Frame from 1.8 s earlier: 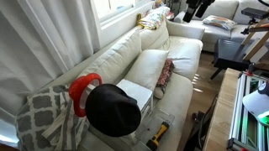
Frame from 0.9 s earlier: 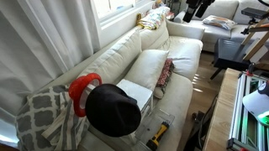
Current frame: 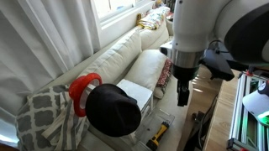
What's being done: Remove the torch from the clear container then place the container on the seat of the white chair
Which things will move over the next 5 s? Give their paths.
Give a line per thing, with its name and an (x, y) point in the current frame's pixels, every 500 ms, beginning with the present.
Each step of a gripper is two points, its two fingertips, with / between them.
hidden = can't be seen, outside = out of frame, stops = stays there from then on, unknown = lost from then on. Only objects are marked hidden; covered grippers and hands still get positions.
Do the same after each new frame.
gripper: (179, 87)/(180, 104) (176, 93)/(178, 111) (171, 102)/(175, 118) (163, 115)/(169, 128) (157, 120)/(163, 132) (155, 120)/(160, 132) (155, 124)/(161, 136) (155, 128)/(161, 140) (153, 130)/(159, 142) stops

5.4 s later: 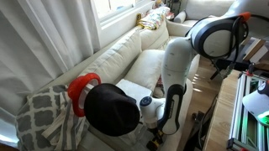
yellow and black torch: (157, 138) (156, 138) (151, 132) (149, 128) (149, 129) (150, 130) (150, 131) (151, 131) (151, 133) (152, 135) (153, 138)
small white chair: (124, 105) (122, 104) (119, 102) (116, 101) (120, 102) (123, 103) stops
black hat: (112, 109) (111, 108) (104, 104) (101, 102) (107, 104) (113, 106) stops
red hat: (84, 94) (83, 93) (80, 92) (78, 91) (82, 92) (85, 93) stops
gripper: (154, 134)/(159, 142) (155, 135)/(159, 141) (149, 127)/(153, 134) (148, 120)/(152, 127) (151, 120)/(158, 130) (151, 122)/(158, 133) (149, 123)/(155, 134) (153, 127)/(156, 132) (152, 127)/(159, 135) (151, 127)/(159, 137) (151, 131)/(161, 139)

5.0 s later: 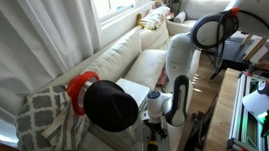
yellow and black torch: (153, 138) (153, 139) (152, 138) (151, 138) (151, 138) (151, 138) (153, 139) (154, 140) (153, 142) (152, 137) (155, 129)
gripper: (151, 131)/(161, 139) (151, 132)/(162, 139) (150, 131)/(161, 138) (151, 128)/(162, 135) (149, 130)/(160, 136) (148, 130)/(159, 136) (148, 130)/(159, 136) (150, 132)/(157, 135) (152, 136)/(157, 138) (153, 135)/(155, 136) (158, 122)/(159, 123)

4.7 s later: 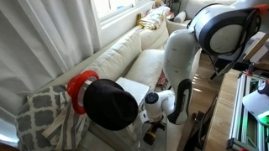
yellow and black torch: (153, 131) (156, 126) (156, 129) (157, 131) (155, 125) (155, 122) (154, 108) (151, 87) (147, 74) (143, 62) (141, 54)
gripper: (156, 127)/(157, 128) (158, 122)/(160, 123) (158, 125)/(160, 126) (160, 128)/(161, 129) (158, 124)/(160, 125) (157, 117)/(158, 118) (157, 117)/(158, 117) (153, 90)/(154, 91) (152, 71)/(153, 72) (146, 66)/(146, 67) (143, 56)/(143, 57)

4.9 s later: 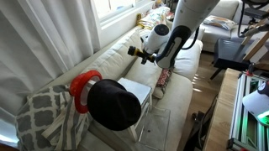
yellow and black torch: (141, 55) (143, 56) (158, 83) (160, 99) stops
gripper: (143, 59)/(143, 60) (145, 54)/(143, 59) (145, 52)/(142, 61) (144, 59)/(143, 69) (153, 74)/(154, 83) (157, 80)/(158, 89) (162, 90)/(162, 98) (159, 100)/(160, 108) (158, 103)/(159, 111) (158, 103)/(159, 111) (160, 106)/(161, 114)

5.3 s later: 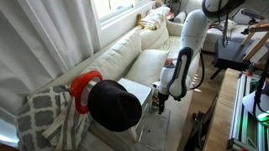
clear plastic container: (154, 128) (155, 128) (158, 126) (161, 127) (170, 124) (177, 118) (173, 114) (163, 100) (152, 87) (144, 76) (143, 77)
gripper: (159, 108)/(160, 114) (157, 111)/(157, 112) (159, 109)/(159, 110) (161, 109)/(161, 110) (166, 105)/(167, 105) (171, 97)/(171, 98) (167, 95)/(168, 95) (161, 77)/(161, 77) (157, 65)/(156, 66) (158, 65)/(157, 65) (157, 69)/(156, 69)

